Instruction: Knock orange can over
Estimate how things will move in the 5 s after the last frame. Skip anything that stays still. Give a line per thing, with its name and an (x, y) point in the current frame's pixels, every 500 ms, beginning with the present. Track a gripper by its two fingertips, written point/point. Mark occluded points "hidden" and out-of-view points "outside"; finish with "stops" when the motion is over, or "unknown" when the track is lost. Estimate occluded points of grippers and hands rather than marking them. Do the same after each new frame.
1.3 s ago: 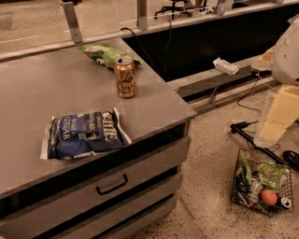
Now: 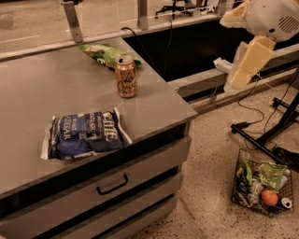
robot gripper: (231, 90)/(222, 22) (185, 74)/(180, 11) (170, 69)/(165, 8) (155, 74)/(155, 16) (137, 83)/(140, 26) (126, 90)/(134, 38) (121, 93)/(131, 42) (122, 89)/(130, 43) (128, 84)/(136, 46) (125, 87)/(132, 48) (123, 90)/(129, 50)

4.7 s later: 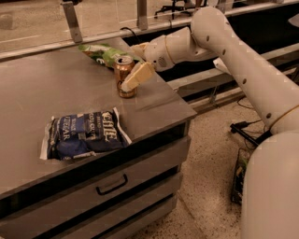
orange soda can: (126, 77) (126, 77) (126, 77) (126, 75) (125, 74) (125, 71) (125, 66) (137, 72) (146, 77) (145, 84) (144, 92)
robot gripper: (124, 88)/(131, 48) (123, 89)/(129, 51) (121, 88)/(128, 54) (121, 84)/(126, 56) (121, 79)/(125, 58) (120, 75)/(123, 58) (120, 71)/(123, 55) (131, 77)/(133, 60) (140, 83)/(142, 65) (138, 91)/(141, 74) (136, 99)/(139, 83)

